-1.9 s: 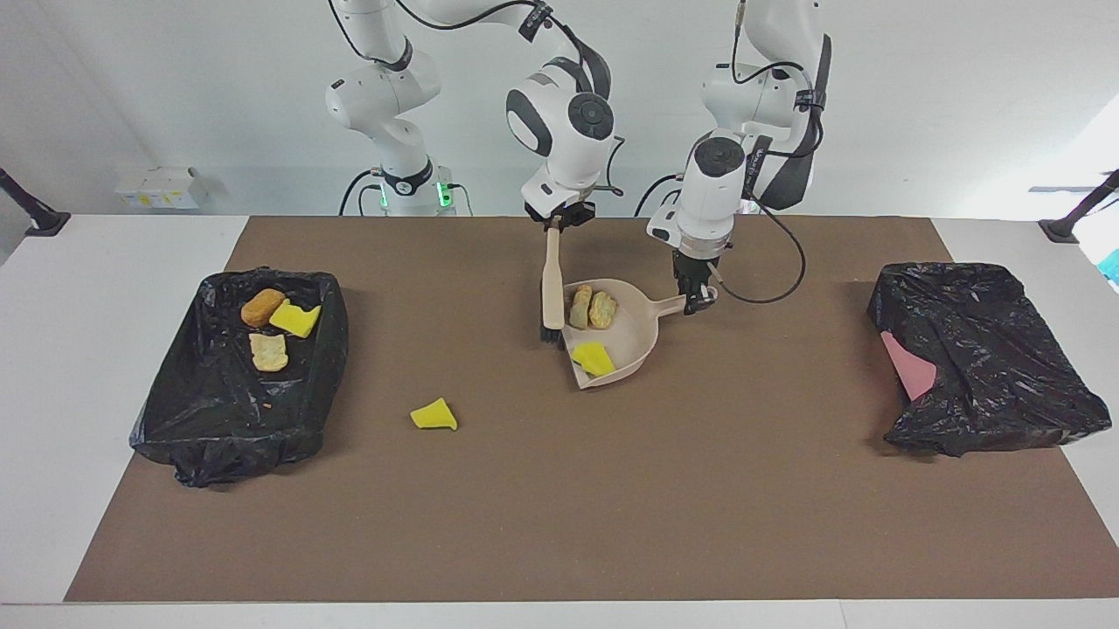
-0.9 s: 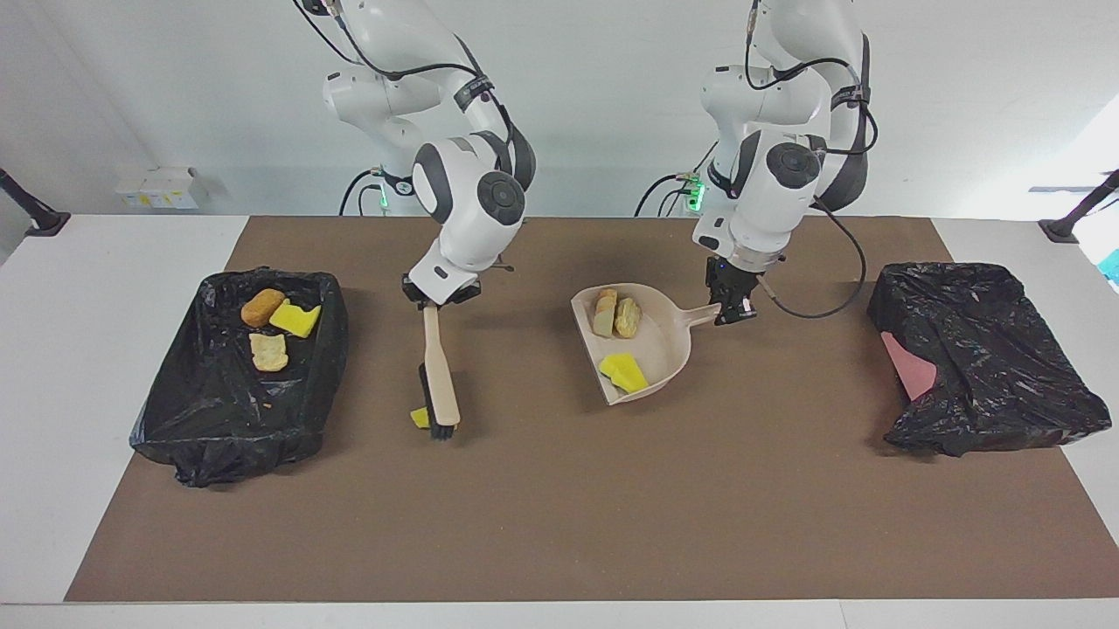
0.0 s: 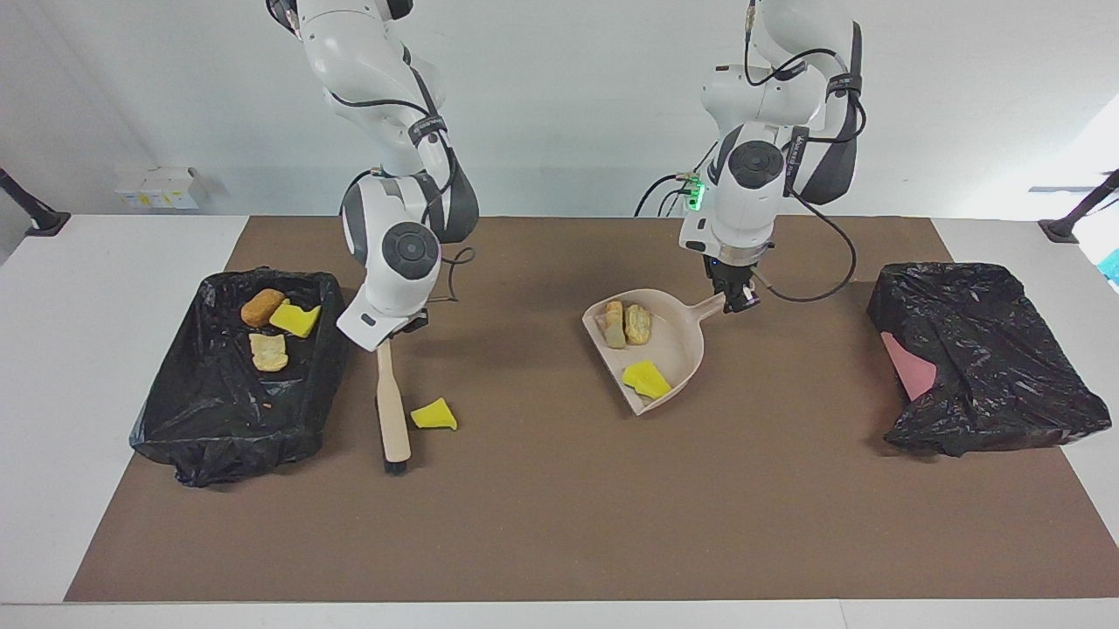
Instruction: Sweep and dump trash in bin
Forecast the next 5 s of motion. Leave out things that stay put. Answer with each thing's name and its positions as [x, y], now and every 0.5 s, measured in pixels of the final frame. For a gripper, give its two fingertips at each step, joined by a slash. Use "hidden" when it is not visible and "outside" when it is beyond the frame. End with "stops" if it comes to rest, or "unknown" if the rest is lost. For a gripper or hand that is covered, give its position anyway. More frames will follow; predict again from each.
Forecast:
beige hand brush: [392, 411] [473, 381] [555, 329] [583, 308] [587, 299] [584, 292] [577, 287] [570, 283] [560, 274] [567, 266] [573, 262]
beige dustpan: [647, 346] [643, 341] [633, 339] [633, 339] [630, 342] [633, 352] [645, 351] [653, 354] [697, 350] [772, 347] [820, 349]
yellow sponge piece: [434, 414] [503, 404] [584, 356] [615, 343] [619, 344] [612, 348] [615, 352] [627, 355] [669, 352] [742, 348] [793, 352]
yellow sponge piece: [645, 379] [642, 372] [631, 370] [635, 365] [640, 362] [638, 380] [648, 381] [660, 384] [706, 383] [782, 381] [832, 384]
brown-crusted bread piece: [614, 323] [608, 321] [602, 318] [608, 313] [608, 314] [617, 321] [623, 321] [634, 323] [676, 318] [747, 312] [794, 312]
pale bread piece: [638, 323] [633, 320] [624, 318] [631, 315] [629, 320] [633, 330] [642, 329] [653, 330] [692, 326] [765, 322] [813, 324]
robot's left gripper: [717, 297]/[726, 308] [714, 294]/[723, 305] [704, 293]/[712, 305] [701, 302]/[708, 313] [705, 316]/[712, 328] [708, 321]/[715, 334] [715, 323]/[722, 336] [729, 326]/[736, 339] [768, 321]/[777, 335] [851, 319]/[860, 333] [963, 315]/[974, 330]
robot's right gripper: [377, 335]/[391, 334] [450, 313]/[463, 310] [522, 267]/[533, 263] [554, 243]/[565, 240] [562, 234]/[574, 232] [560, 231]/[572, 229] [556, 228]/[568, 226] [549, 221]/[561, 219] [540, 215]/[553, 213] [550, 206]/[562, 205] [570, 208]/[582, 208]

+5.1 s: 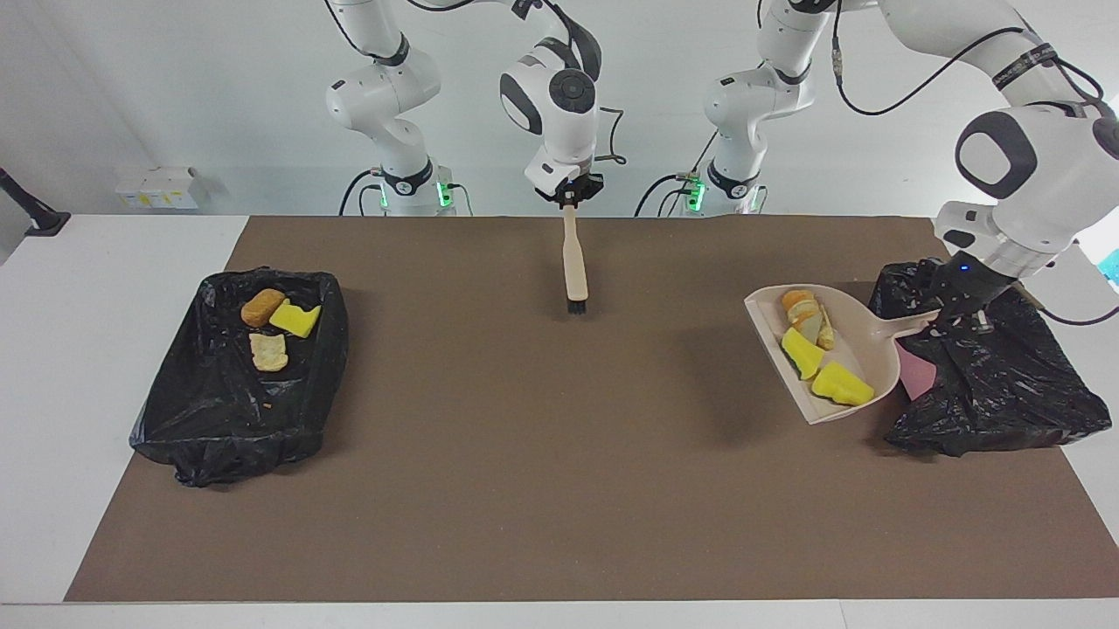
beige dustpan: [829, 349] [987, 318] [1007, 320] [1047, 320] [1050, 302] [1038, 289] [1017, 283] [956, 296] [892, 310] [805, 317] [735, 321]
yellow sponge piece: [803, 353] [957, 322] [972, 327] [993, 341] [972, 357] [963, 360] [949, 362] stops
yellow sponge piece: [841, 384] [999, 348] [1016, 351] [1043, 356] [1020, 350] [997, 353] [974, 355] stops
brown-crusted bread piece: [803, 313] [948, 288] [962, 292] [969, 301] [920, 302] stops
pale bread piece: [822, 325] [980, 297] [996, 298] [1012, 307] [971, 322] [975, 325] stops
robot's left gripper: [990, 308]/[1001, 323] [1109, 292]/outside outside outside outside outside outside [1055, 219]/[1072, 231] [952, 224]/[971, 233] [824, 226]/[843, 231] [729, 219]/[747, 221]
robot's right gripper: [573, 206]/[585, 207] [572, 196]/[583, 196] [572, 198]/[583, 198] [572, 198]/[583, 197] [567, 201]/[590, 201] [569, 210]/[594, 210] [529, 211]/[565, 212] [443, 204]/[489, 205] [403, 198]/[451, 203] [369, 206]/[420, 213] [343, 206]/[402, 215]

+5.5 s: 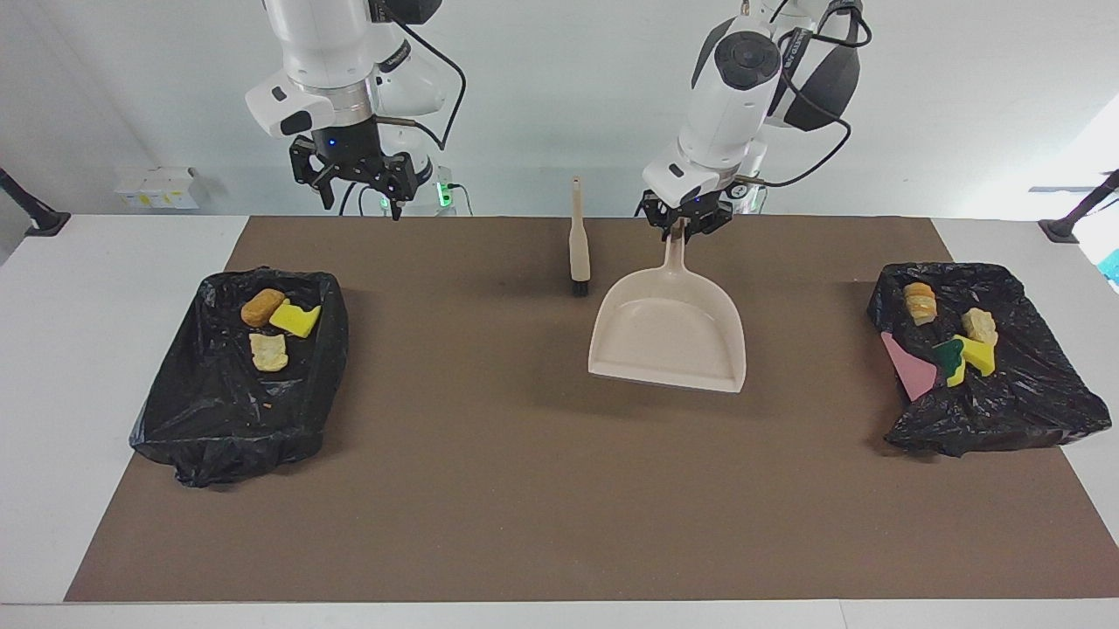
beige dustpan: [668, 325] [631, 371] [608, 406] stops
robot's left gripper: [667, 239]/[684, 241] [611, 299]/[627, 300] [590, 333]/[605, 334] [602, 325]/[648, 324] [678, 327]/[728, 324] [777, 324]/[832, 326] [829, 309]/[887, 311] [846, 282]/[907, 285] [856, 244]/[917, 247] [853, 234]/[914, 237] [844, 232]/[905, 236]
robot's right gripper: [332, 205]/[394, 216] [324, 207]/[385, 217] [324, 207]/[385, 217] [324, 207]/[385, 217] [324, 207]/[386, 217] [324, 207]/[386, 217] [324, 207]/[386, 217] [323, 207]/[385, 217] [321, 207]/[383, 218] [304, 207]/[367, 217] [289, 207]/[353, 212]

